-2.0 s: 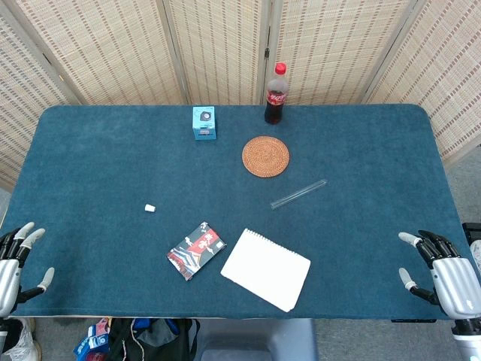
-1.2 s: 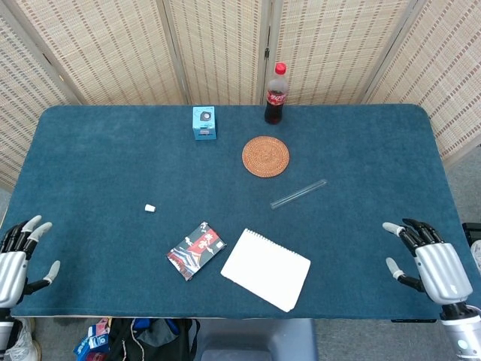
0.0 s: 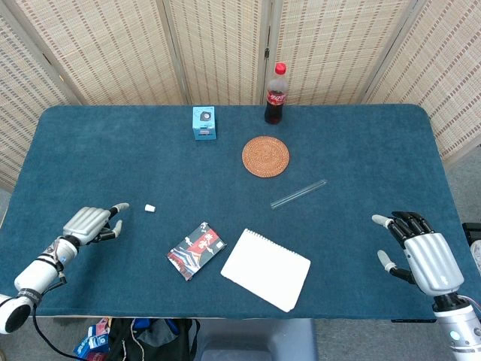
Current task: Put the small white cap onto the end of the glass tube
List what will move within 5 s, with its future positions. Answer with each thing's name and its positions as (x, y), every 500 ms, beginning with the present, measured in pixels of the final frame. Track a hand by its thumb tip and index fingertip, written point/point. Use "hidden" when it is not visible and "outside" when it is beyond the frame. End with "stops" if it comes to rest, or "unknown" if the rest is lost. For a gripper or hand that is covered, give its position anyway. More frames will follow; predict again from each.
left robot hand: (120, 222)/(128, 205) (135, 218)/(141, 204) (137, 218)/(143, 204) (143, 219)/(148, 205) (147, 217)/(153, 202) (141, 211)/(148, 190) (142, 213)/(149, 192) (151, 214)/(156, 200) (154, 214)/(158, 203) stops
right robot hand: (380, 252)/(374, 217) (383, 253)/(377, 219) (386, 253)/(380, 219) (389, 254)/(385, 219) stops

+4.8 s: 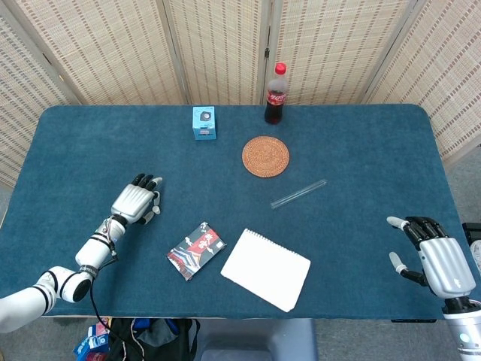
small white cap: (156, 210) (156, 210) (157, 210) (156, 207) (146, 202) (142, 204) (139, 207) (139, 209) stops
left robot hand: (153, 213)/(156, 205) (154, 213)/(158, 205) (155, 213)/(159, 204) (154, 211)/(156, 202) (144, 205)/(146, 196) (141, 208)/(143, 199) (138, 211)/(140, 202) (137, 213)/(139, 204) stops
right robot hand: (391, 253)/(388, 219) (392, 254)/(389, 219) (393, 254)/(390, 219) (385, 250)/(380, 216) (349, 230)/(338, 205) (323, 213)/(313, 195) (305, 202)/(295, 189) (300, 201)/(292, 190) (298, 201)/(292, 191) stops

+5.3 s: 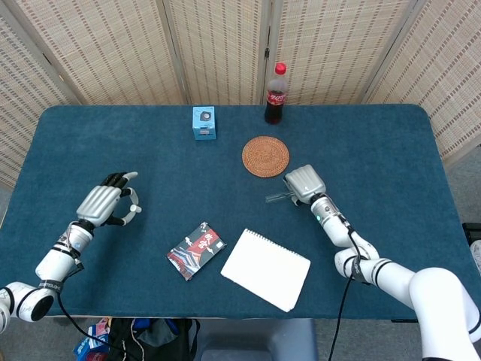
small white cap: (136, 209) (133, 189) (153, 185) (174, 190) (185, 195) (189, 199) (191, 200) (192, 201) (192, 201) (193, 202) (196, 201)
clear glass tube: (295, 193) (276, 186) (244, 197) (228, 205) (224, 207) (222, 208) (222, 208) (221, 208) (221, 209) (219, 209) (225, 206)
left robot hand: (134, 212)/(136, 204) (131, 193)/(132, 183) (150, 190)/(152, 179) (171, 195)/(175, 184) (181, 200)/(185, 189) (186, 203)/(190, 192) (187, 204)/(192, 193) (188, 205)/(193, 194) (188, 205)/(192, 195) (190, 207)/(195, 196) (184, 207)/(192, 183)
right robot hand: (293, 198)/(289, 189) (269, 192)/(268, 181) (234, 201)/(233, 191) (218, 207)/(217, 198) (214, 209)/(213, 199) (212, 210)/(211, 200) (211, 210)/(211, 200) (211, 211)/(210, 200) (210, 211)/(210, 200) (208, 211)/(207, 201) (214, 209)/(214, 199)

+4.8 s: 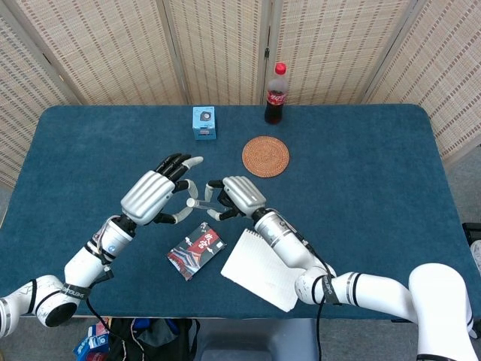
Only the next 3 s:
small white cap: (193, 203) (201, 199) (238, 201) (240, 204) stops
clear glass tube: (219, 209) (234, 202) (271, 202) stops
left robot hand: (190, 208)/(195, 197) (176, 205)/(188, 162) (145, 208)/(154, 165) (139, 213)/(147, 172) (131, 217)/(136, 176) (91, 216)/(88, 176) (61, 235)/(54, 196)
right robot hand: (208, 211)/(207, 201) (224, 205)/(223, 196) (265, 207)/(265, 198) (269, 210)/(265, 195) (271, 212)/(264, 177) (315, 197)/(312, 174) (381, 231)/(379, 207)

